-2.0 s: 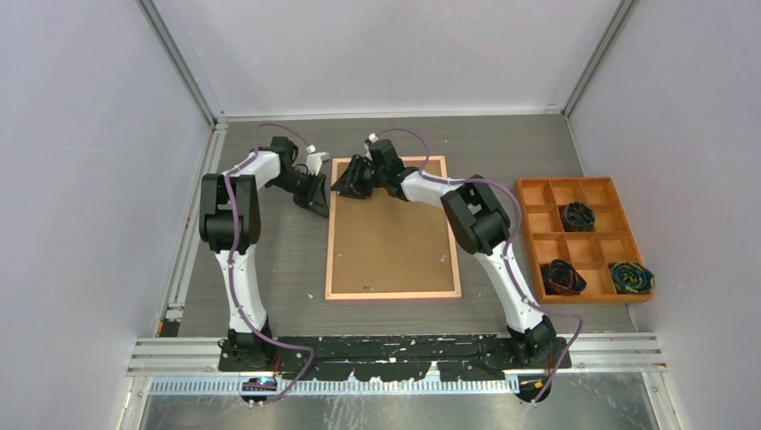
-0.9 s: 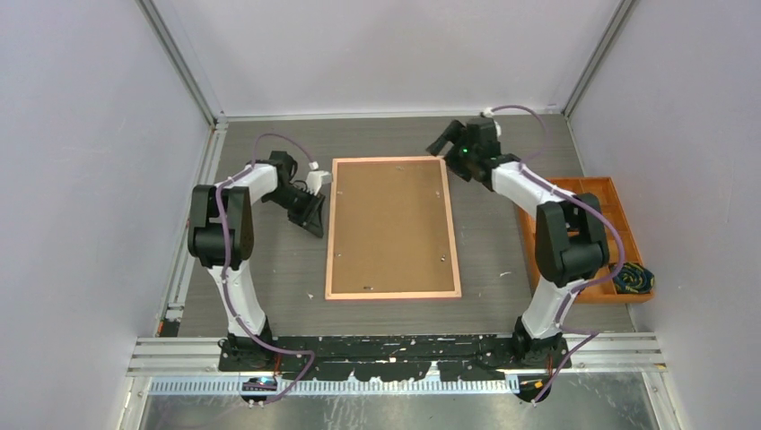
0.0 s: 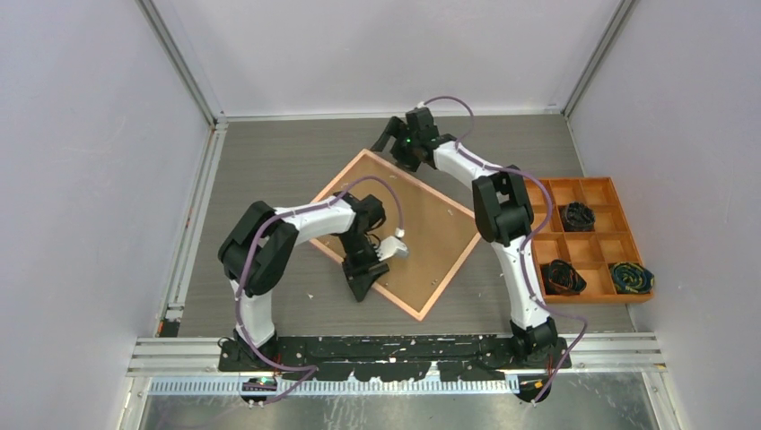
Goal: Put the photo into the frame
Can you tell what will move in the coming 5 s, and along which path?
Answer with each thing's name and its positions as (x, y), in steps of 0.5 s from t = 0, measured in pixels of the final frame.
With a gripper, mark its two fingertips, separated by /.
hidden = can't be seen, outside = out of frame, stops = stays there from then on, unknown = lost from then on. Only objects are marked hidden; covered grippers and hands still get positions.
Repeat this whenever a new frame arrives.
wooden picture frame: (389, 223) (389, 223) (389, 223) (390, 224) (397, 229) (403, 239) stops
robot's left gripper: (358, 288)/(361, 297) (325, 220)/(334, 235) (279, 189)/(293, 194) (294, 199)/(305, 207) (304, 232)/(310, 246) (316, 245)/(324, 256) (321, 240)/(326, 241) stops
robot's right gripper: (373, 151)/(395, 165) (441, 147)/(466, 167) (457, 222)/(482, 245) (451, 227)/(474, 249) (457, 203)/(480, 224) (457, 178)/(479, 199) (376, 199)/(396, 211) (329, 222)/(346, 231) (324, 226)/(338, 235) (322, 227)/(335, 236) (321, 227)/(332, 235)

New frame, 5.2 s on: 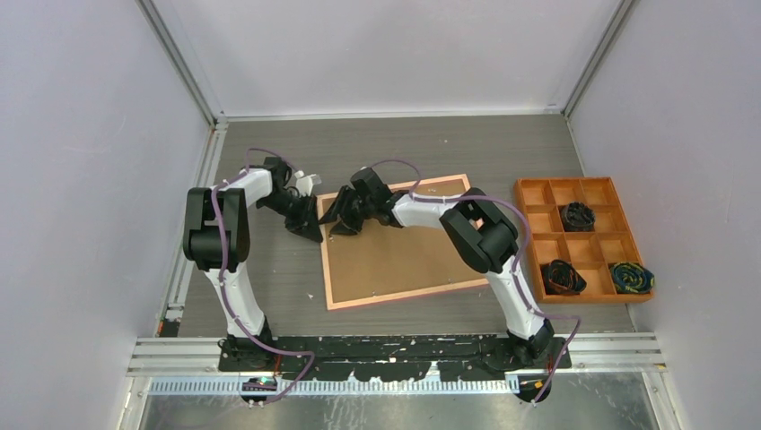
robot's right gripper: (319, 225)/(330, 233) (323, 223)/(335, 230) (326, 231)/(337, 235) (329, 235)/(334, 237) (336, 232)/(338, 232) (333, 234)/(333, 234) (330, 235)/(330, 235) (329, 236)/(329, 236) (329, 240)/(329, 240) (328, 230)/(333, 232) (327, 239)/(332, 242)

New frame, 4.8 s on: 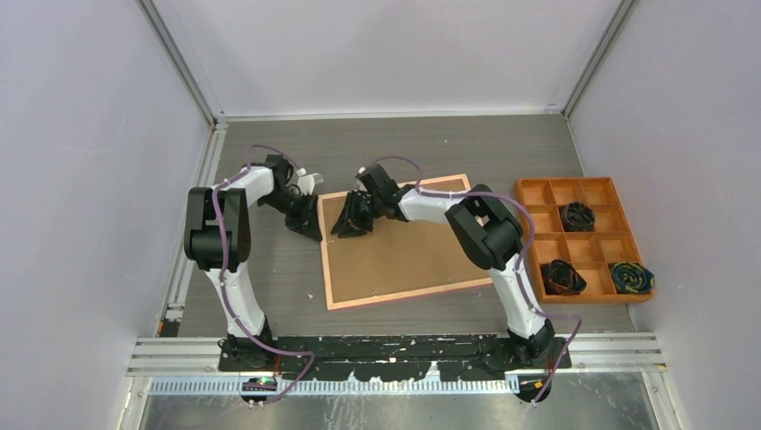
wooden picture frame: (403, 239) (403, 239) (403, 239) (403, 239) (402, 233) (398, 225) (396, 224) (399, 224) stops
robot's left gripper: (319, 238)/(321, 238) (319, 238)/(321, 238) (319, 238)/(321, 238) (316, 254)/(318, 255) (323, 261)/(324, 263) (343, 294)/(347, 305) (313, 202)/(323, 212) (303, 222)/(311, 225) (325, 255)/(330, 262) (321, 244)/(327, 245) (335, 250)/(338, 250)
robot's right gripper: (332, 234)/(338, 237) (326, 241)/(330, 243) (333, 235)/(343, 241) (448, 170)/(471, 191) (456, 187)/(477, 208) (402, 147)/(425, 163) (444, 164)/(469, 183) (452, 232)/(474, 255) (443, 194)/(462, 218) (440, 178)/(458, 197) (359, 232)/(373, 240)

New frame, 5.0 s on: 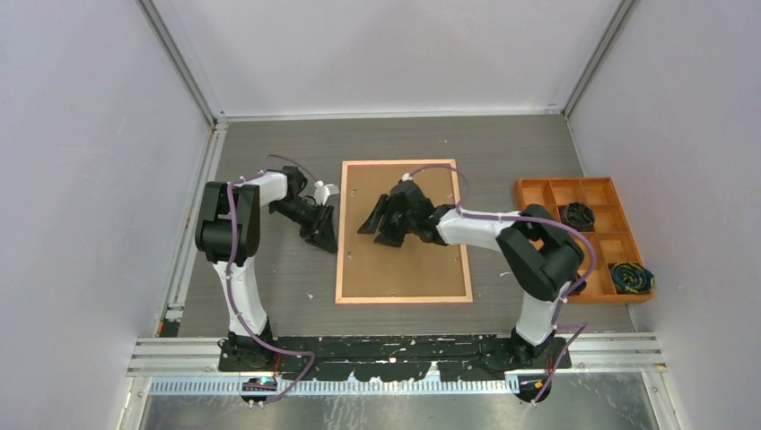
robot's left gripper: (335, 250)/(338, 250) (335, 250)/(338, 250) (334, 250)/(337, 249) (334, 250)/(337, 249) (334, 250)/(337, 249) (334, 250)/(336, 249) (334, 250)/(337, 250) (334, 250)/(337, 250) (334, 250)/(337, 250) (334, 248)/(336, 248) (334, 224)/(338, 223)
robot's right gripper: (361, 230)/(376, 238) (338, 240)/(350, 248) (342, 241)/(354, 248) (343, 246)/(354, 252) (340, 248)/(350, 253) (337, 248)/(345, 252) (336, 249)/(343, 253) (343, 245)/(351, 249) (339, 251)/(347, 254) (345, 236)/(355, 240) (353, 190)/(364, 197)

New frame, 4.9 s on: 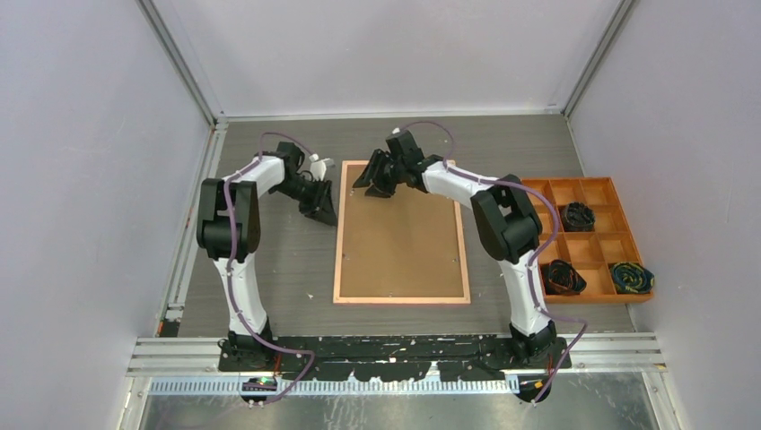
wooden picture frame: (400, 230) (400, 230) (400, 230) (400, 230) (400, 230) (400, 230) (400, 230) (396, 232) (389, 235) (382, 237) (378, 239)
robot's left gripper: (334, 223)/(338, 223) (337, 226)/(340, 225) (338, 226)/(340, 225) (339, 226)/(341, 226) (339, 226)/(341, 226) (339, 226)/(341, 226) (329, 226)/(332, 226) (332, 260)/(335, 262) (350, 287)/(353, 290) (374, 276)/(380, 292) (280, 196)/(292, 199)
robot's right gripper: (355, 188)/(365, 194) (350, 191)/(359, 196) (347, 189)/(353, 193) (345, 187)/(350, 191) (345, 188)/(349, 191) (341, 189)/(345, 192) (379, 154)/(397, 170) (450, 173)/(469, 194) (396, 158)/(418, 174) (393, 147)/(416, 163) (442, 195)/(467, 214)

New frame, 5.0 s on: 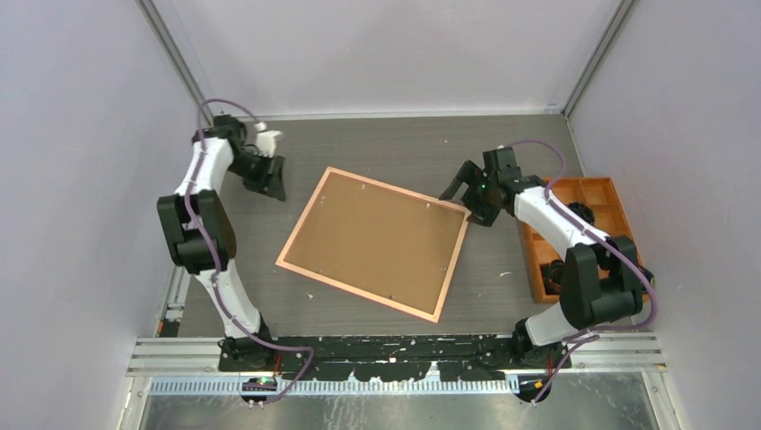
wooden picture frame: (378, 239) (378, 239) (400, 246) (404, 248) (407, 249) stops
robot's left gripper: (276, 196)/(287, 199) (281, 226)/(288, 227) (308, 238)/(314, 240) (315, 247)/(321, 249) (326, 240)/(329, 240) stops
robot's right gripper: (443, 198)/(468, 218) (447, 221)/(469, 243) (454, 211)/(475, 235) (416, 184)/(438, 200) (350, 211)/(363, 218) (344, 210)/(353, 215) (341, 211)/(348, 216) stops

